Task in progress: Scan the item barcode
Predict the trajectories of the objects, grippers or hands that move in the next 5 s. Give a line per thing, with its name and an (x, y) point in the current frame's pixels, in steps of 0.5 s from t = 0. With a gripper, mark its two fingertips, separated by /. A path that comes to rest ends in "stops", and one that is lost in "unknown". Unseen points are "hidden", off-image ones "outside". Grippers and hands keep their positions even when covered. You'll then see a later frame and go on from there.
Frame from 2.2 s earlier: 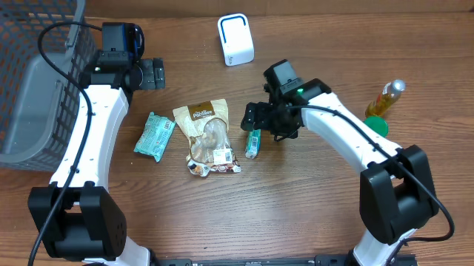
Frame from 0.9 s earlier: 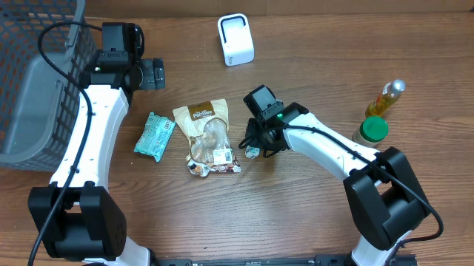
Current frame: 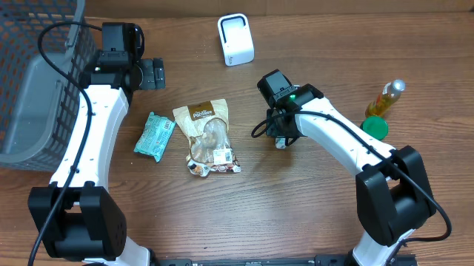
robot's right gripper: (282, 130)/(288, 130) (283, 129)/(289, 129) (285, 130)/(292, 130) (282, 125)/(295, 125) (298, 104)/(311, 106) (305, 118)/(318, 120) (301, 120)/(316, 122) (299, 120)/(314, 123) stops

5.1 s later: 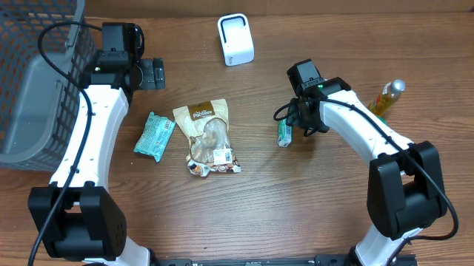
small teal tissue pack: (285, 132) (285, 132) (285, 132) (280, 132) (271, 132) (267, 132) stops
robot's right gripper: (295, 120)/(315, 124) (295, 120)/(315, 124) (306, 127)/(306, 127) (291, 131)/(291, 132) (287, 131)/(290, 132) (283, 130)/(291, 132) (277, 130)/(285, 132) (269, 132)/(278, 133) (271, 133)/(279, 134) (270, 131)/(278, 133) (272, 134)/(272, 134)

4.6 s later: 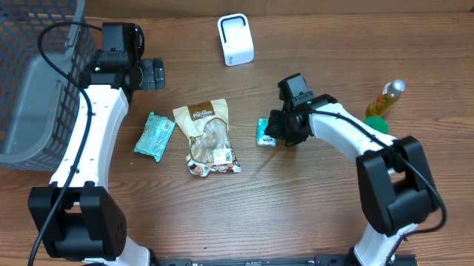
small teal tissue pack: (267, 132) (267, 133) (269, 117) (267, 117) (259, 111) (262, 94) (265, 72) (247, 32) hidden hidden hidden
robot's right gripper: (271, 133)/(278, 135) (272, 134)/(272, 134) (274, 117)/(274, 117) (273, 118)/(273, 118) (265, 111)/(265, 111) (275, 94)/(275, 94) (275, 74)/(275, 74) (256, 32)/(256, 32) (246, 21)/(246, 21) (244, 28)/(244, 28) (242, 33)/(242, 33)

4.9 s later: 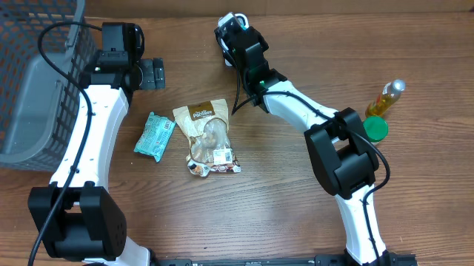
small teal tissue pack: hidden (247, 18) (245, 24) (254, 18) (297, 77) (324, 106) (339, 117) stops
beige snack pouch with clear window: (207, 137) (207, 137) (207, 137) (207, 137) (207, 137) (207, 137) (207, 137) (207, 137) (207, 137) (209, 137) (218, 134)
robot's right gripper: (242, 33)/(242, 33) (249, 23)/(249, 23) (247, 29)/(247, 28) (270, 28)/(270, 28) (311, 93)/(311, 93) (334, 109)/(334, 109) (334, 103)/(342, 104) (291, 105)/(300, 107) (224, 122)/(252, 120) (187, 131)/(214, 122) (200, 123)/(202, 122)

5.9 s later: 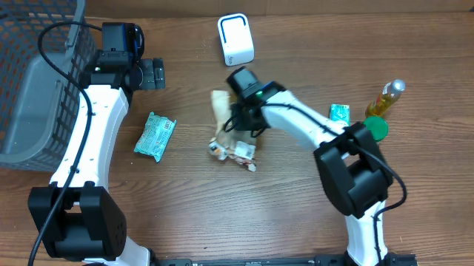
beige snack pouch with clear window: (236, 129) (248, 127) (256, 126) (250, 126) (249, 126) (249, 126) (249, 126) (249, 126) (243, 130) (224, 166) (224, 166)
robot's right gripper: (246, 124)/(248, 124) (266, 115)/(269, 115) (276, 139)/(282, 140) (260, 157)/(267, 158) (241, 164)/(250, 165) (251, 118)/(259, 118) (255, 116)/(263, 117) (251, 126)/(261, 127) (241, 137)/(253, 139) (214, 165)/(226, 166) (216, 144)/(235, 134)

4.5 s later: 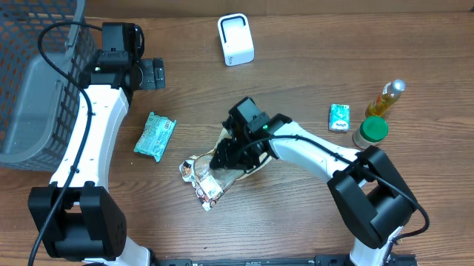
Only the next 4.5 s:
beige snack pouch with clear window: (224, 166) (224, 166) (224, 167) (224, 167) (224, 167) (224, 167) (223, 165) (236, 154) (242, 150) (237, 152)
robot's right gripper: (214, 165)/(226, 166) (216, 144)/(235, 134) (225, 153)/(248, 134) (225, 160)/(246, 142) (226, 155)/(249, 135) (229, 159)/(248, 142) (235, 154)/(243, 146) (245, 144)/(260, 135) (252, 140)/(278, 126) (245, 147)/(264, 138)

